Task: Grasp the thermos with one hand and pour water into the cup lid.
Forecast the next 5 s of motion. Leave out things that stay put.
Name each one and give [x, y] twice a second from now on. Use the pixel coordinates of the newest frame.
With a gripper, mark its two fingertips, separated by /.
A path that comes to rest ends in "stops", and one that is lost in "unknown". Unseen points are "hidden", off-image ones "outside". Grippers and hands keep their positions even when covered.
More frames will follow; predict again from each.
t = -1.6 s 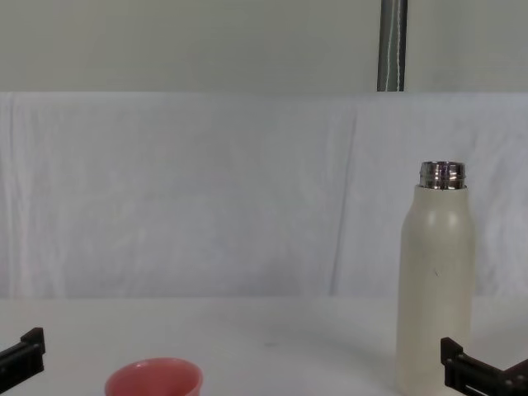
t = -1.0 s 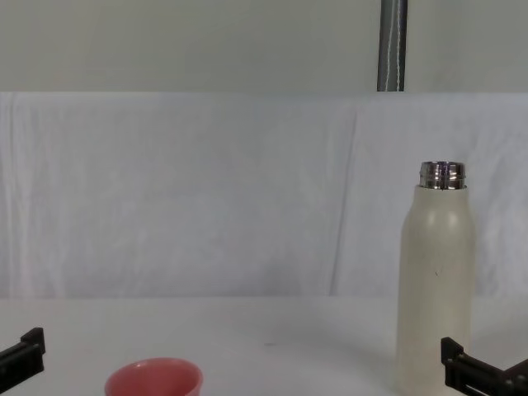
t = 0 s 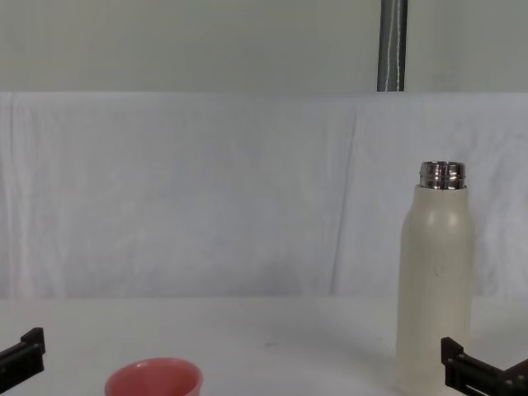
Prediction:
robot's right gripper: [443, 339]/outside [443, 339]/outside [443, 339]/outside [443, 339]/outside [439, 319]/[520, 311] [446, 280]/[521, 273] [433, 274]/[503, 267] [430, 283]/[497, 280] [419, 301]/[485, 298] [413, 313]/[478, 309] [409, 310]/[473, 306]

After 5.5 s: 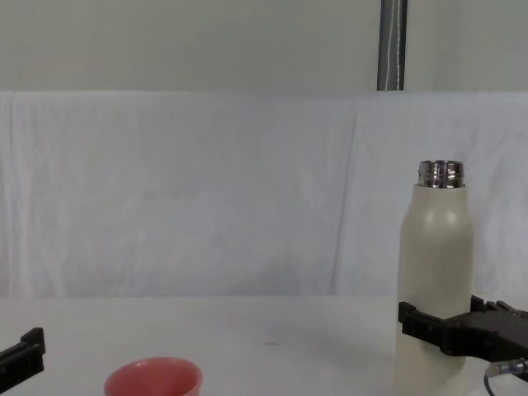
cream thermos bottle: [435, 286] [432, 285] [432, 285] [432, 285] [432, 285] [432, 282] [433, 262] [443, 228] [452, 228] [455, 243] [447, 258]
robot's right gripper: [399, 304]/[461, 300] [389, 302]/[450, 298] [384, 298]/[444, 296] [387, 299]/[444, 296] [387, 299]/[444, 296] [387, 299]/[444, 296] [386, 275]/[443, 270] [398, 244]/[456, 231] [407, 254]/[465, 230] [406, 278]/[465, 242] [413, 302]/[472, 256]

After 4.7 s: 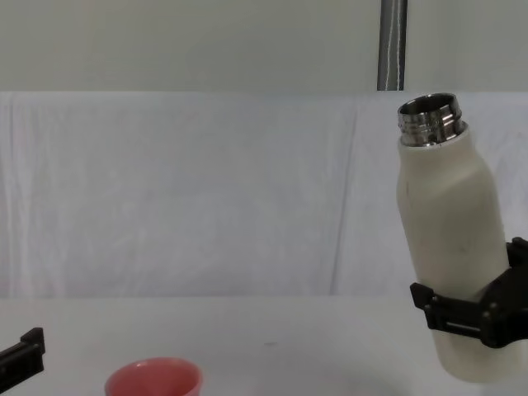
cream thermos bottle: [457, 248] [441, 264] [412, 274] [375, 285] [343, 296] [323, 299] [325, 301] [326, 305] [316, 310] [302, 309] [292, 305]
robot's right gripper: [412, 284]/[471, 246] [410, 310]/[466, 259] [380, 312]/[428, 251] [349, 328]/[391, 261] [323, 338]/[360, 268] [307, 341]/[338, 268] [317, 339]/[344, 265] [329, 345]/[352, 270] [321, 348]/[339, 271] [310, 344]/[325, 267] [301, 341]/[313, 264]

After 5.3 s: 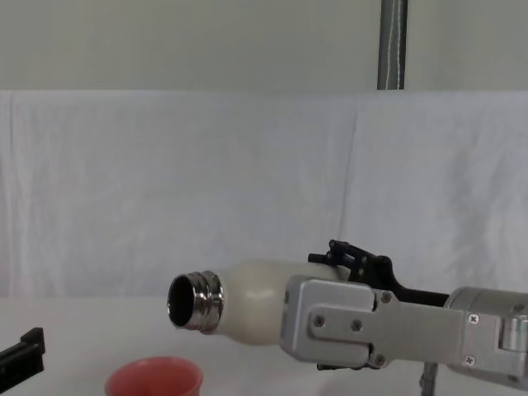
cream thermos bottle: [288, 303] [281, 302] [275, 302] [271, 305] [274, 305] [275, 303] stops
robot's right gripper: [299, 337]/[310, 260] [292, 332]/[302, 256] [286, 330]/[294, 254] [281, 336]/[287, 259] [286, 333]/[290, 257] [287, 330]/[290, 254] stops

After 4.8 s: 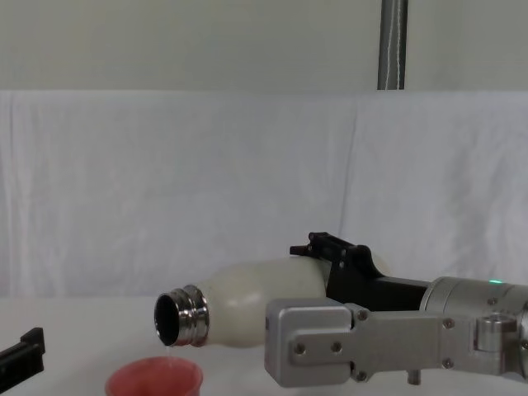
cream thermos bottle: [276, 300] [278, 299] [277, 298] [272, 297] [267, 295] [268, 296] stops
robot's right gripper: [288, 327]/[291, 251] [290, 325]/[293, 250] [289, 324]/[291, 249] [285, 321]/[287, 245] [280, 320]/[282, 244] [279, 319]/[282, 244] [281, 321]/[283, 245] [283, 324]/[286, 249] stops

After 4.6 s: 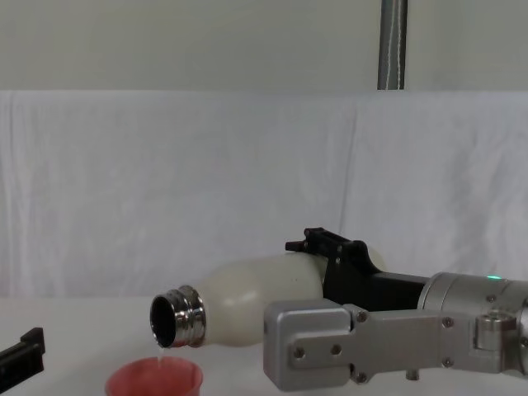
cream thermos bottle: [272, 298] [272, 297] [271, 295] [278, 287] [314, 250] [357, 218] [424, 211] [472, 233] [486, 247] [468, 256] [482, 260]
robot's right gripper: [285, 323]/[287, 247] [284, 324]/[286, 248] [282, 327]/[285, 251] [278, 324]/[290, 248] [279, 298]/[311, 230] [323, 255]/[371, 208] [381, 239]/[436, 217] [425, 259]/[484, 246] [438, 263]/[497, 258] [422, 273]/[478, 266] [439, 272]/[494, 267]

